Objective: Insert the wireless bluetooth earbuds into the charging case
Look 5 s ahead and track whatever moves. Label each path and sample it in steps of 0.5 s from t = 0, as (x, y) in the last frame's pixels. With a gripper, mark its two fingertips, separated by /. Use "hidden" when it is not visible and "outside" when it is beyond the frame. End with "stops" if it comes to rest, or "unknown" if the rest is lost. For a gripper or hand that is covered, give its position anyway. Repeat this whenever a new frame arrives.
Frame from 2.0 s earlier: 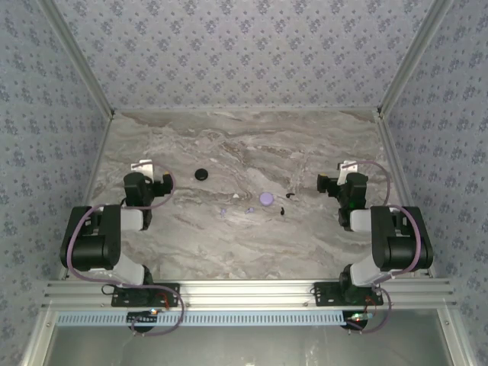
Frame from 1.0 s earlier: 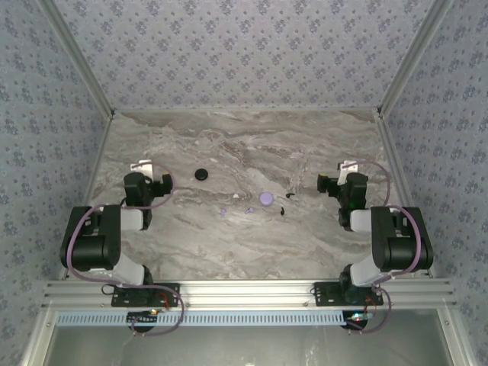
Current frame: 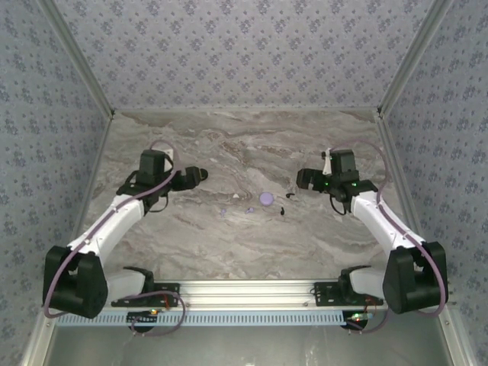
round purple charging case: (266, 198) (266, 198) hidden hidden hidden hidden hidden (255, 182) stops
robot's left gripper: (171, 178)/(195, 173) (210, 183)/(230, 182) (209, 187)/(229, 185) (207, 188)/(228, 187) (207, 189)/(227, 188) (221, 186)/(237, 184) (241, 189)/(246, 188) (247, 191)/(250, 190) (245, 188)/(248, 187) (243, 184)/(246, 183) (237, 184)/(241, 183)
robot's right gripper: (301, 177)/(326, 181) (274, 196)/(295, 196) (265, 202)/(278, 200) (264, 202)/(276, 200) (256, 193)/(266, 192) (257, 180)/(267, 180) (263, 172)/(267, 172) (262, 175)/(265, 176) (263, 180)/(267, 180) (263, 187)/(267, 187) (270, 185)/(274, 185)

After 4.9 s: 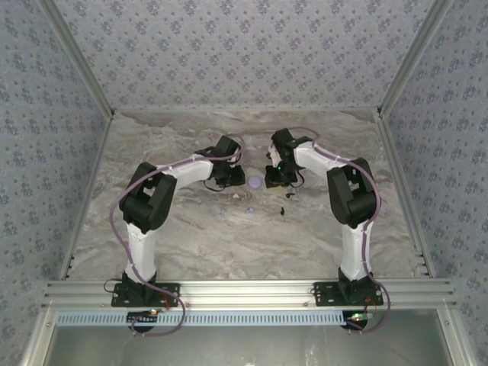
robot's left gripper: (238, 183)/(242, 182) (242, 192)/(245, 191) (245, 189)/(248, 188) (244, 187)/(246, 186) (234, 184)/(239, 183) (240, 181)/(247, 178) (241, 186)/(249, 183) (245, 185)/(253, 181) (248, 184)/(255, 180) stops
robot's right gripper: (269, 187)/(274, 187) (266, 174)/(269, 174) (262, 177)/(265, 177) (263, 181)/(266, 181) (269, 179)/(275, 179) (259, 176)/(266, 178) (258, 180)/(263, 181) stops

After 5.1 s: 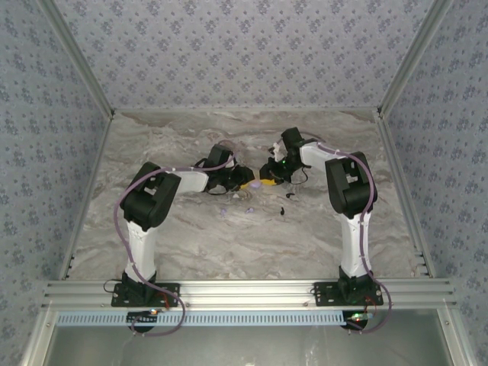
round purple charging case: (255, 183) (255, 183) (255, 181) (250, 174) (249, 152) stops
robot's left gripper: (250, 183)/(255, 179) (251, 183)/(256, 179) (252, 182)/(256, 179) (246, 174)/(250, 172) (246, 151)/(249, 150) (246, 150)/(248, 150) (247, 152)/(250, 152) (249, 152)/(252, 152) (248, 154)/(252, 154) (248, 159)/(252, 160) (251, 160)/(254, 160)
robot's right gripper: (259, 180)/(263, 182) (259, 180)/(263, 182) (261, 180)/(265, 183) (274, 161)/(282, 165) (272, 149)/(278, 151) (261, 150)/(266, 150) (255, 151)/(258, 150) stops

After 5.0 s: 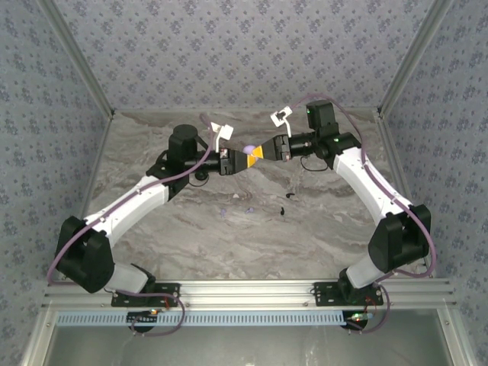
round purple charging case: (250, 153) (251, 155) (251, 164) (252, 165) (255, 167) (251, 166) (234, 171) (226, 178) stops
robot's left gripper: (251, 160)/(254, 160) (252, 161)/(254, 161) (251, 166)/(253, 170) (253, 168)/(255, 172) (254, 172)/(256, 176) (250, 171)/(252, 175) (235, 175)/(237, 179) (226, 183)/(228, 187) stops
robot's right gripper: (254, 153)/(255, 152) (254, 156)/(257, 154) (261, 158)/(269, 155) (256, 170)/(264, 165) (260, 164)/(271, 159) (267, 159)/(280, 155) (261, 190)/(271, 189) (250, 206)/(257, 206) (243, 215)/(249, 214) (244, 213)/(250, 212) (244, 211)/(252, 209)

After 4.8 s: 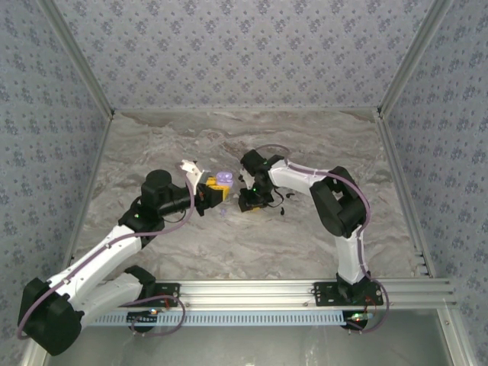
robot's right gripper: (244, 211)/(251, 209) (246, 210)/(251, 209) (254, 206)/(256, 206) (265, 202)/(269, 202) (261, 198)/(269, 196) (260, 198)/(271, 197) (261, 198)/(270, 198) (262, 199)/(270, 198) (264, 199)/(270, 198) (265, 198)/(270, 198) (267, 192)/(272, 192)

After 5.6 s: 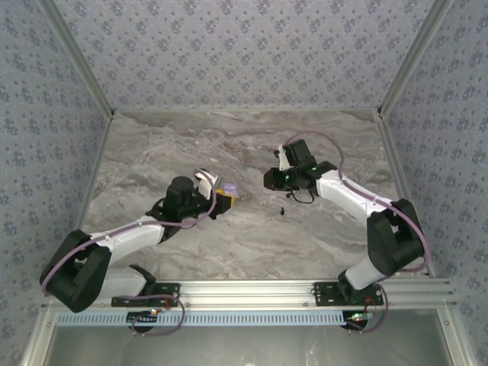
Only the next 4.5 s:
round purple charging case: (230, 191) (235, 190) (238, 189) (240, 187) (240, 182) stops
robot's left gripper: (230, 195)/(234, 197) (235, 195)/(239, 197) (239, 192)/(242, 195) (240, 192)/(243, 195) (241, 186)/(245, 190) stops
robot's right gripper: (265, 182)/(270, 182) (256, 177)/(261, 177) (247, 178)/(252, 177) (245, 177)/(250, 176) stops

